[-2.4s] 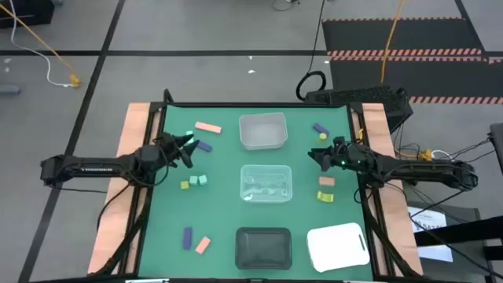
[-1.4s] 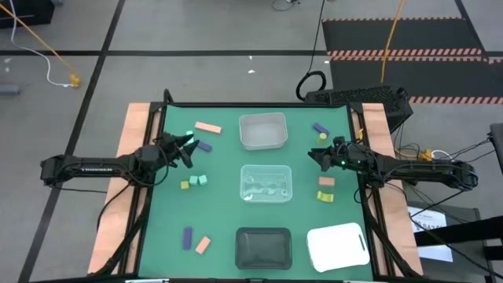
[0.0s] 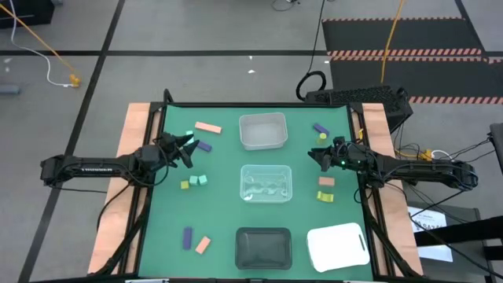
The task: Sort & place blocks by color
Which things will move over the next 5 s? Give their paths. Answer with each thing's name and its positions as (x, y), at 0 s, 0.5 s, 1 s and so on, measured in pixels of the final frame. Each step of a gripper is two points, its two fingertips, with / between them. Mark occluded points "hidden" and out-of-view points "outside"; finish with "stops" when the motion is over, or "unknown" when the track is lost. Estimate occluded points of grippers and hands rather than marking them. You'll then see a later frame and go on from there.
yellow cylinder block: (322, 138) hidden hidden hidden hidden (322, 138) (322, 138) (322, 138) (305, 133) (286, 125) (274, 121)
robot's right gripper: (307, 154)/(311, 151) (309, 147)/(312, 145) (313, 135)/(314, 132) (310, 131)/(314, 125) (316, 124)/(323, 120) (315, 132)/(323, 129) (318, 134)/(326, 131) (316, 138)/(323, 136) (307, 140)/(311, 139) (282, 119)/(284, 117) (271, 118)/(274, 116)

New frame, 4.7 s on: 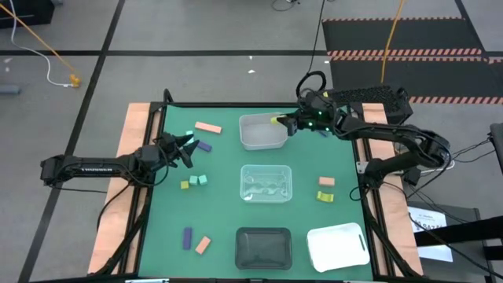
yellow cylinder block: (277, 120) (272, 121) (274, 136) stops
robot's left gripper: (195, 136)/(200, 141) (194, 135)/(200, 142) (194, 133)/(200, 140) (186, 122)/(189, 126) (185, 121)/(186, 125) (182, 118)/(182, 121) (192, 117)/(196, 121) (205, 118)/(211, 126) (210, 131)/(213, 139) (209, 141)/(208, 150) (206, 143)/(206, 152)
robot's right gripper: (276, 118)/(279, 116) (269, 120)/(273, 117) (267, 111)/(272, 110) (269, 101)/(272, 101) (267, 103)/(270, 103) (268, 102)/(270, 102) (272, 95)/(275, 94) (275, 99)/(279, 98) (277, 111)/(282, 107) (278, 115)/(284, 110) (278, 115)/(284, 110)

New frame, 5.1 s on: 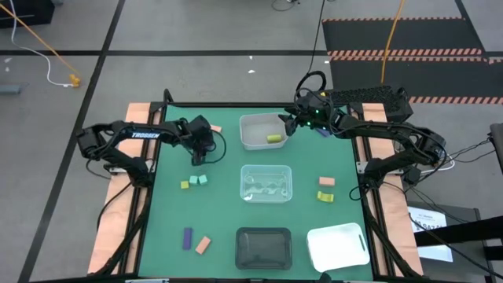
purple rectangular block: hidden hidden (225, 111) (232, 103) (234, 99) (235, 98) (236, 98) (238, 102) (239, 101) (250, 108) (265, 118)
robot's left gripper: (206, 144)/(207, 152) (207, 145)/(208, 149) (224, 112)/(227, 116) (231, 93)/(234, 95) (235, 93)/(237, 93) (232, 88)/(233, 87) (235, 93)/(235, 93) (237, 95)/(237, 95) (236, 95)/(237, 95) (234, 92)/(235, 91) (229, 83)/(230, 82)
robot's right gripper: (278, 115)/(284, 110) (278, 115)/(284, 110) (277, 115)/(283, 112) (269, 107)/(275, 102) (262, 106)/(269, 96) (259, 110)/(266, 96) (237, 114)/(245, 99) (234, 114)/(241, 102) (238, 109)/(241, 104) (248, 108)/(249, 106) (268, 123)/(270, 122)

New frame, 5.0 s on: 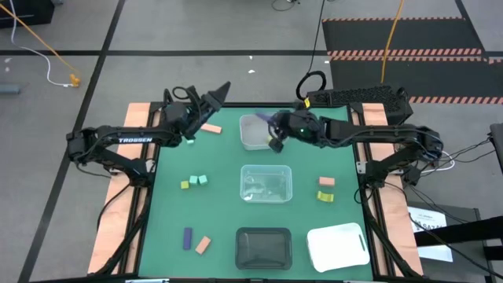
purple rectangular block: (265, 118) (266, 153) (268, 184) (265, 187) (263, 191) stops
robot's left gripper: (229, 83)/(230, 82) (228, 88)/(234, 90) (233, 127)/(238, 130) (213, 154)/(219, 158) (195, 174)/(202, 177) (189, 173)/(197, 176) (191, 177)/(199, 180) (190, 177)/(197, 180) (190, 177)/(197, 180) (188, 178)/(196, 179) (187, 174)/(196, 175)
robot's right gripper: (268, 123)/(270, 122) (271, 158)/(271, 157) (272, 186)/(272, 185) (271, 188)/(273, 182) stops

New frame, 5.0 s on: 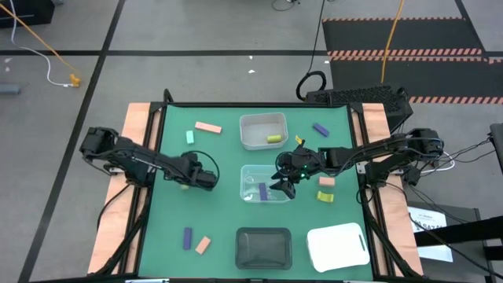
mint green cube: hidden hidden hidden hidden hidden (251, 155) (253, 155) (257, 157) (261, 158) (273, 169) (321, 225)
robot's left gripper: (187, 174)/(196, 175) (185, 176)/(196, 177) (189, 178)/(198, 178) (192, 178)/(198, 178) (205, 160)/(211, 160) (242, 148)/(246, 148) (248, 151)/(251, 151) (255, 152)/(257, 151) (258, 153)/(261, 153) (258, 153)/(261, 154) (253, 162)/(259, 164)
robot's right gripper: (269, 188)/(271, 179) (269, 188)/(271, 179) (269, 188)/(271, 179) (269, 188)/(271, 179) (263, 181)/(264, 172) (258, 173)/(256, 160) (256, 162)/(257, 148) (256, 163)/(257, 149) (257, 160)/(257, 153) (270, 174)/(271, 168) (323, 232)/(322, 228)

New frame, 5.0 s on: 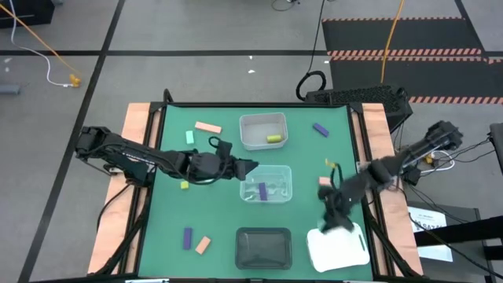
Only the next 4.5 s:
mint green cube: (321, 225) hidden hidden hidden hidden (343, 259) stops
purple rectangular block: (187, 238) (187, 238) (187, 238) hidden hidden (217, 205) (247, 171) (253, 152) (254, 134) (253, 127)
robot's left gripper: (253, 162)/(259, 164) (228, 198)/(235, 202) (187, 224)/(198, 225) (182, 237)/(193, 237) (191, 235)/(196, 236) (218, 202)/(221, 202) (248, 168)/(251, 169) (254, 152)/(256, 153) (254, 132)/(256, 133) (253, 123)/(254, 122)
robot's right gripper: (323, 232)/(322, 228) (343, 255)/(343, 248) (343, 259)/(343, 245) (343, 259)/(342, 244) (342, 259)/(342, 247) (334, 253)/(334, 249) (312, 225)/(312, 222) (277, 173)/(277, 169) (266, 156)/(271, 140) (260, 142)/(269, 126)

